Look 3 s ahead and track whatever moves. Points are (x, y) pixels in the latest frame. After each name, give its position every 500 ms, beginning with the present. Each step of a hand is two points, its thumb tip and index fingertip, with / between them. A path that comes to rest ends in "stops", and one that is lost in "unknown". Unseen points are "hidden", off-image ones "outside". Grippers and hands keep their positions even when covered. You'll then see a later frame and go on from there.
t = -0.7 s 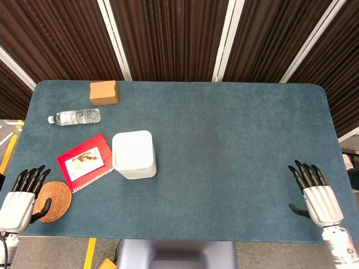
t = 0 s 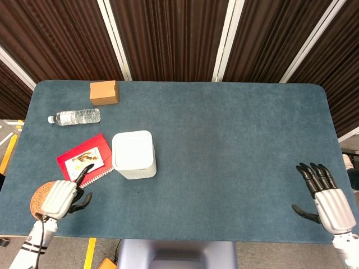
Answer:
left hand: (90, 193)/(93, 164) (119, 186)/(123, 157) (128, 188)/(136, 159) (129, 189)/(138, 162) (125, 185)/(134, 157) (107, 182)/(114, 151) (63, 198)/(65, 167)
right hand: (293, 206)/(297, 166) (292, 207)/(293, 167) (291, 208)/(293, 168) (292, 207)/(293, 168) (293, 208)/(295, 168) (294, 210)/(297, 169) (291, 212)/(291, 173)

